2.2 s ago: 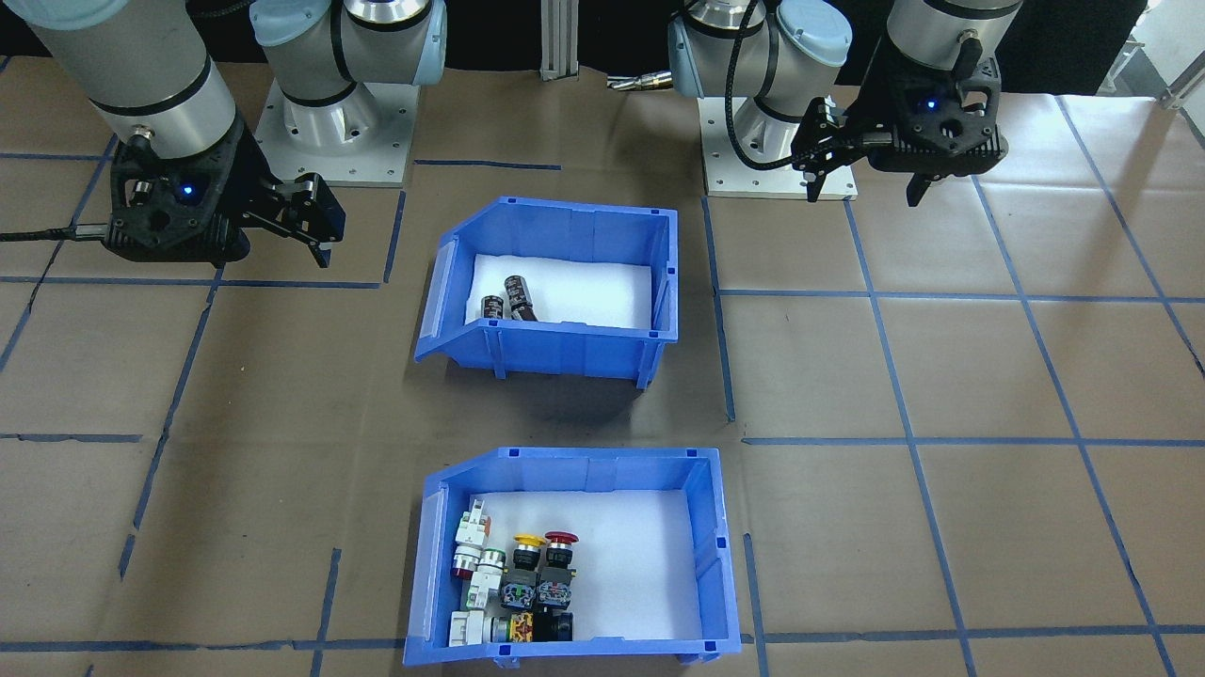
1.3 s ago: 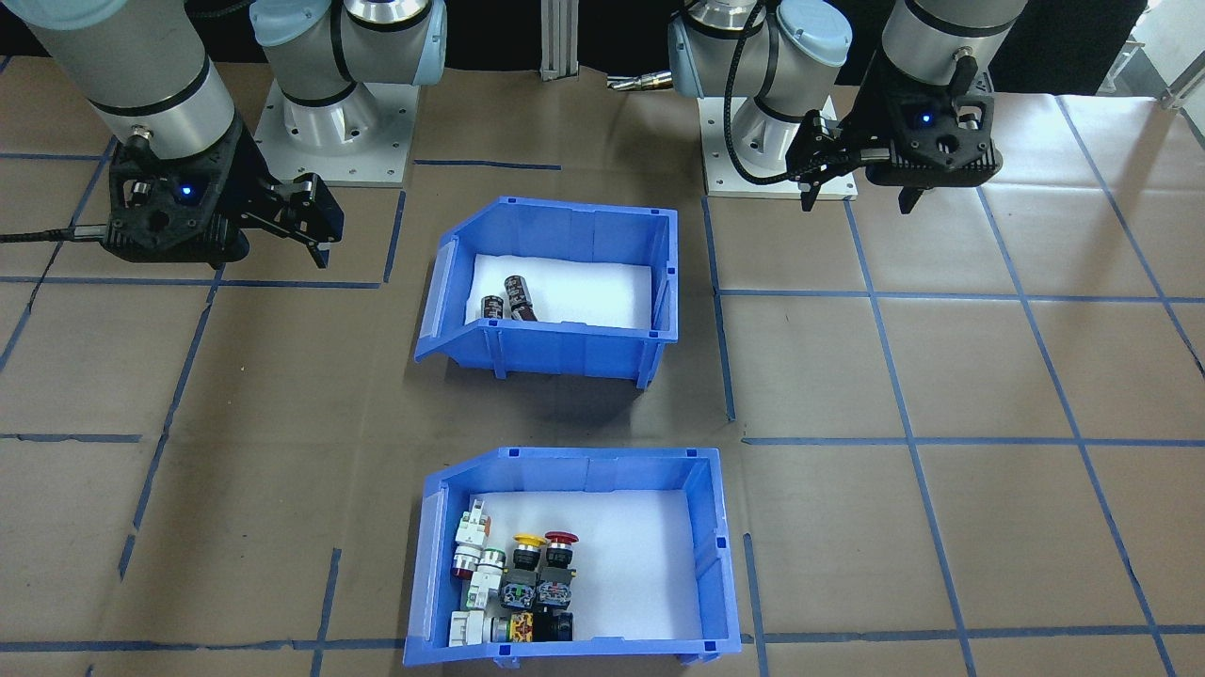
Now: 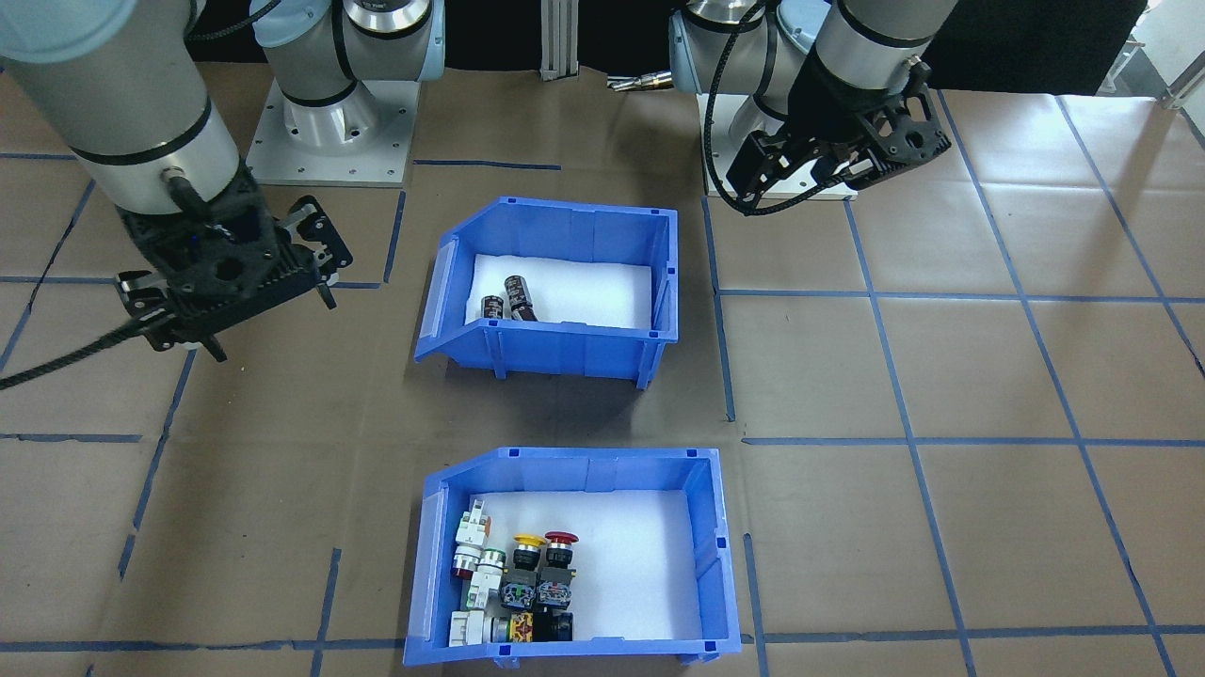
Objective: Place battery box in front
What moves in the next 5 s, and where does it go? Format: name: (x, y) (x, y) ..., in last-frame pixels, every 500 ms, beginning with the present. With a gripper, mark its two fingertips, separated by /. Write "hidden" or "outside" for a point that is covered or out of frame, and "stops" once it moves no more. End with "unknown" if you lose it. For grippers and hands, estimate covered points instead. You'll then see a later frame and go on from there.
blue bin with black batteries: (554, 293) (554, 293) (554, 293) (554, 293) (554, 293) (554, 293) (570, 289) (610, 278) (697, 300) (705, 401) (703, 512)
blue bin with push buttons: (572, 557) (572, 557) (572, 557) (572, 557) (574, 558) (575, 560) (518, 562) (373, 566) (218, 544) (164, 477) (124, 403)
left gripper: (331, 307)/(220, 359) (447, 380)/(392, 415) (546, 438)/(533, 460) (612, 463)/(610, 480) (611, 472)/(609, 488) (603, 480)/(603, 494) (538, 485)/(536, 498) (386, 485)/(380, 498) (201, 452)/(192, 465) (139, 384)/(129, 397) (94, 312)/(83, 325)
right gripper: (744, 211)/(828, 196) (691, 192)/(739, 180) (650, 179)/(668, 168) (632, 180)/(639, 166) (620, 195)/(624, 181) (608, 211)/(611, 198) (609, 220)/(611, 209) (629, 220)/(631, 209) (710, 239)/(711, 227) (726, 334)/(727, 321) (734, 439)/(734, 424)

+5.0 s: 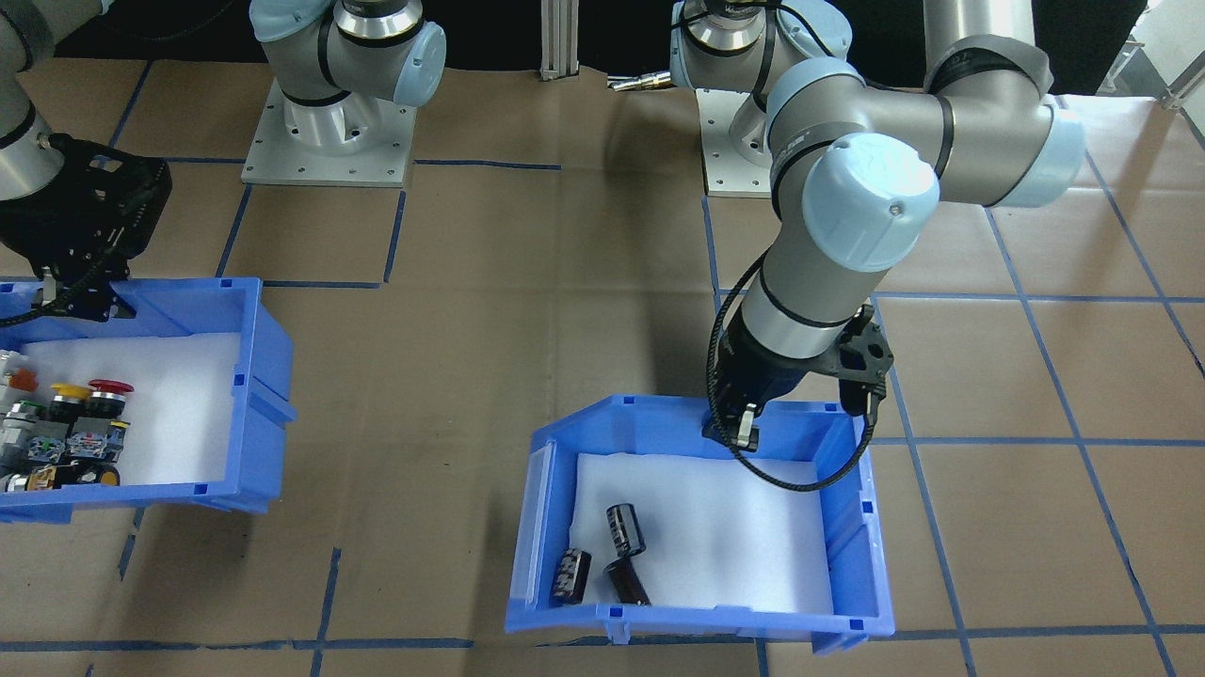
blue bin with black batteries: (702, 521) (596, 584) (554, 605) (555, 599) stops
blue bin with push buttons: (120, 397) (158, 359) (215, 328) (286, 300) (355, 275) (419, 279) (464, 284) (479, 289) (491, 293) stops
left gripper: (90, 307)/(79, 320) (139, 273)/(130, 285) (203, 245)/(197, 256) (279, 220)/(274, 230) (354, 198)/(350, 207) (427, 204)/(424, 214) (477, 211)/(475, 222) (492, 221)/(490, 232) (498, 227)/(492, 241) (456, 215)/(423, 241) (415, 202)/(355, 241)
right gripper: (734, 448)/(734, 433) (628, 519)/(629, 502) (626, 519)/(667, 501) (694, 471)/(800, 453) (759, 418)/(922, 400) (791, 311)/(918, 301) (806, 236)/(911, 233) (798, 210)/(900, 213) (791, 188)/(891, 195) stops

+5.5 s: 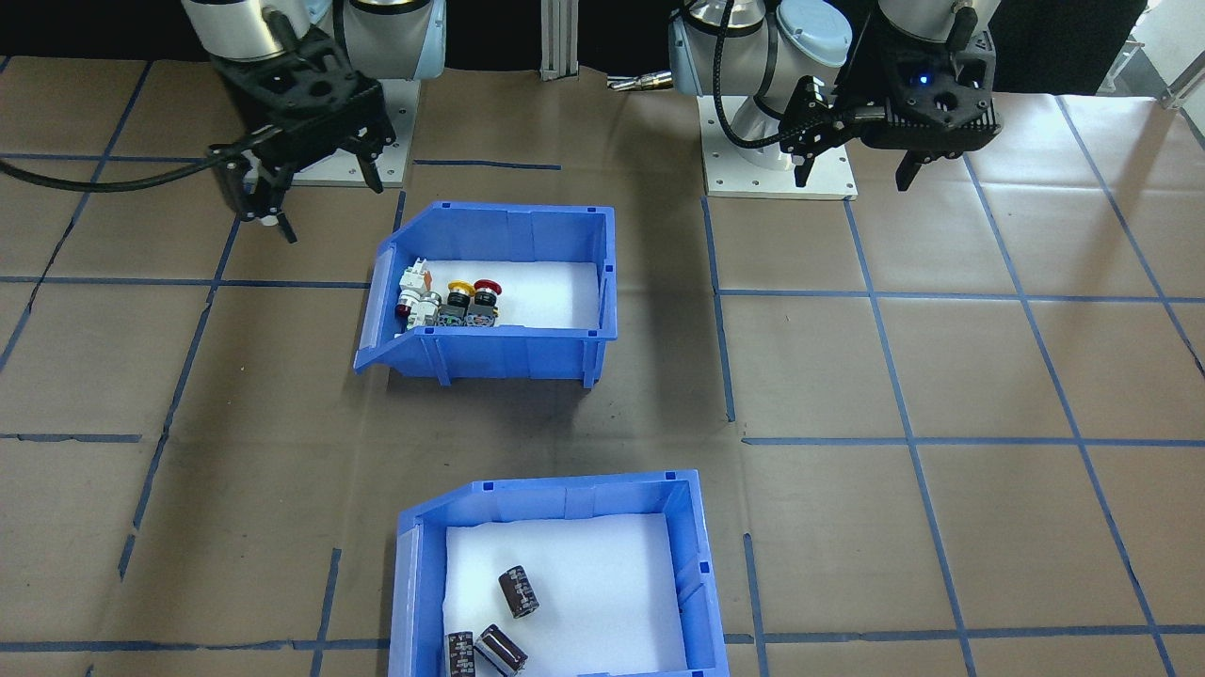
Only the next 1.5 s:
left gripper: (377, 190)/(292, 241) (350, 228)/(254, 248) (324, 265)/(219, 256) (333, 267)/(227, 258)

